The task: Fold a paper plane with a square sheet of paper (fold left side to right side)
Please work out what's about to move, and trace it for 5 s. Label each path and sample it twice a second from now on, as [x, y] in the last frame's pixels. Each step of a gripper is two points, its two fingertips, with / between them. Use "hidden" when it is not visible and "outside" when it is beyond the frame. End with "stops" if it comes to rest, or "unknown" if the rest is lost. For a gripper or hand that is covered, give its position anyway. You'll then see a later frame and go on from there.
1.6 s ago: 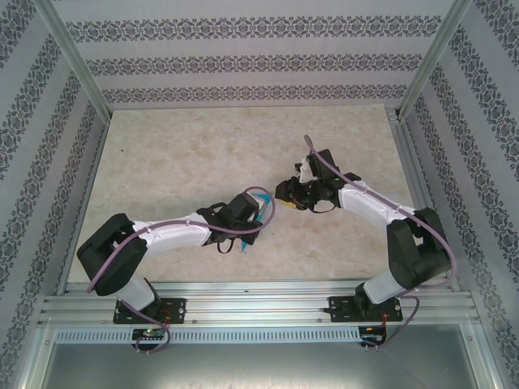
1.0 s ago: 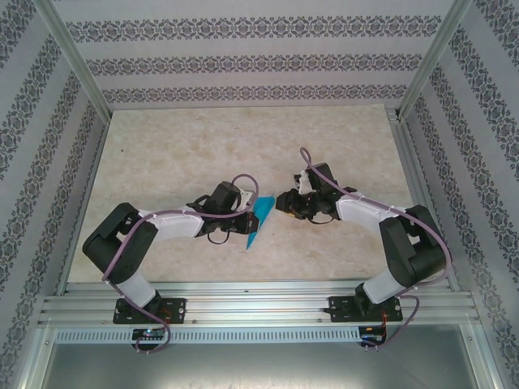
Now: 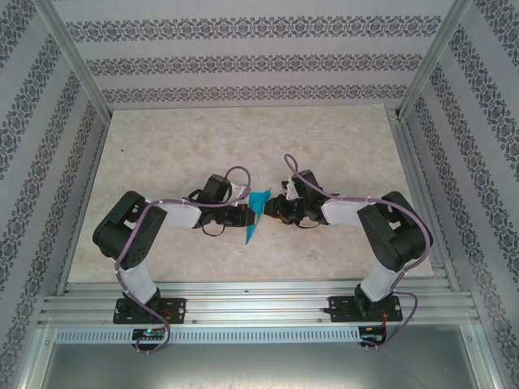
blue folded paper: [256, 210] [256, 209] [254, 208] [250, 206] [250, 206] [250, 206] [250, 205] [249, 205] stops
robot's left gripper: [256, 221]/[257, 221] [256, 220]/[256, 220] [253, 218]/[257, 217] [248, 217]/[254, 217] [240, 210]/[250, 213] [240, 219]/[244, 221] [241, 220]/[243, 220] [242, 218]/[243, 219] [243, 217]/[244, 218] [244, 217]/[245, 217] [234, 216]/[240, 217]
robot's right gripper: [263, 213]/[269, 216] [258, 209]/[264, 213] [257, 209]/[263, 213] [257, 209]/[262, 213] [257, 209]/[262, 213] [257, 209]/[262, 213] [255, 210]/[258, 212] [251, 209]/[252, 210] stops

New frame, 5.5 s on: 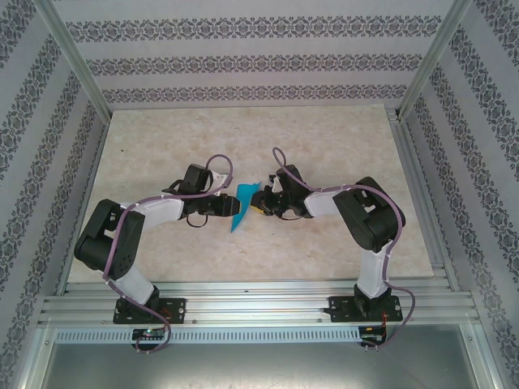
robot's left gripper: [235, 209]/[241, 209] [238, 207]/[245, 209] [240, 213]/[248, 217] [240, 217]/[242, 218] [246, 210]/[247, 210] [255, 207]/[255, 207] [252, 212]/[252, 212] [240, 213]/[246, 212] [237, 197]/[246, 198] [226, 200]/[235, 200] [235, 208]/[238, 208]
robot's right gripper: [249, 205]/[251, 207] [249, 205]/[251, 207] [249, 205]/[251, 207] [249, 205]/[251, 207] [258, 202]/[261, 205] [262, 196]/[269, 202] [250, 195]/[256, 200] [250, 200]/[254, 204] stops

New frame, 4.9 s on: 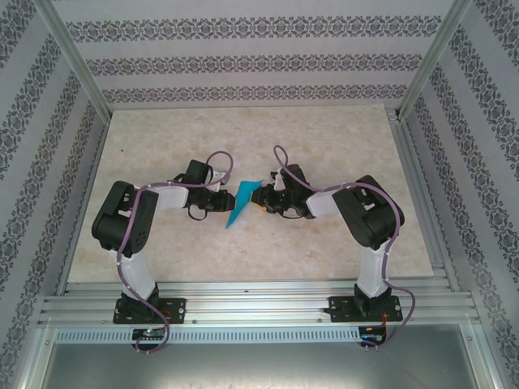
robot's left gripper: [233, 206]/[236, 206] [248, 216]/[249, 216] [248, 215]/[249, 215] [248, 215]/[252, 214] [248, 215]/[251, 214] [248, 215]/[250, 215] [248, 215]/[249, 214] [241, 213]/[244, 213] [233, 205]/[241, 203] [243, 200]/[248, 198] [249, 201]/[250, 200]

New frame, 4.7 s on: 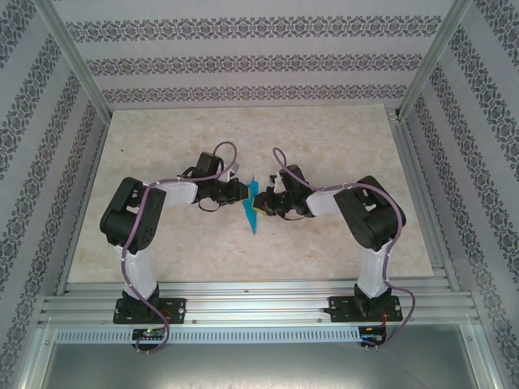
blue folded paper: [251, 201] [251, 200] [251, 200] [253, 200] [254, 200] [256, 201] [256, 201] [256, 201] [259, 201] [262, 201] [264, 201]
robot's left gripper: [248, 197]/[250, 196] [250, 201]/[250, 201] [251, 201]/[251, 201] [251, 200]/[252, 200] [255, 201]/[255, 201] [255, 201]/[256, 201] [255, 201]/[256, 200] [255, 201]/[257, 201] [254, 192]/[261, 188] [250, 188]/[259, 185] [247, 196]/[252, 194]
robot's right gripper: [251, 207]/[253, 208] [255, 205]/[259, 207] [249, 216]/[256, 217] [256, 221]/[258, 221] [259, 224]/[259, 224] [259, 230]/[263, 228] [264, 214]/[272, 214] [258, 222]/[262, 223] [262, 229]/[262, 229] [263, 228]/[266, 228] [263, 212]/[271, 214]

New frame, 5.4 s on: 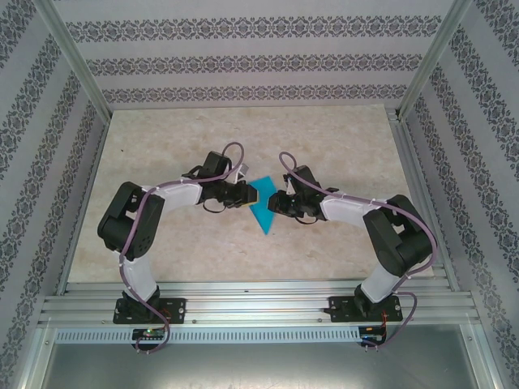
robot's left gripper: [256, 202]/[259, 200] [261, 215]/[264, 214] [260, 217]/[263, 216] [260, 217]/[263, 216] [256, 211]/[260, 210] [255, 215]/[258, 214] [255, 215]/[258, 214] [255, 215]/[258, 214] [255, 215]/[258, 214] [255, 215]/[258, 214] [242, 210]/[247, 208]
robot's right gripper: [269, 206]/[275, 208] [270, 202]/[273, 203] [271, 202]/[274, 203] [272, 205]/[272, 205] [272, 205]/[272, 205] [266, 208]/[270, 208] [283, 201]/[287, 202] [276, 206]/[278, 207] [262, 204]/[266, 206] [260, 207]/[264, 209] [259, 207]/[263, 208]

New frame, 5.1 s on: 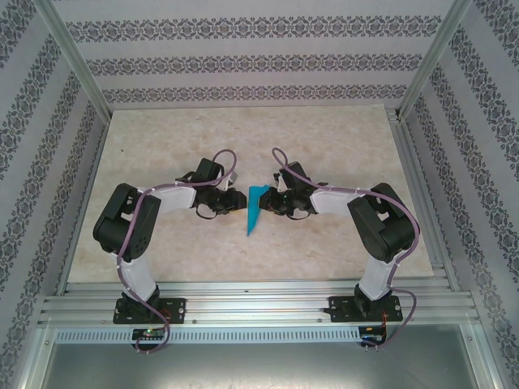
robot's left gripper: [242, 209]/[247, 207] [249, 199]/[256, 196] [253, 198]/[258, 196] [253, 201]/[256, 199] [255, 198]/[256, 198] [253, 200]/[253, 200] stops
robot's right gripper: [259, 206]/[263, 208] [258, 206]/[262, 207] [258, 207]/[261, 208] [258, 207]/[262, 209] [258, 207]/[263, 209] [262, 206]/[266, 208] [268, 207]/[271, 208] [265, 207]/[268, 208] [248, 217]/[250, 219] [247, 221]/[249, 222] [247, 223]/[250, 224]

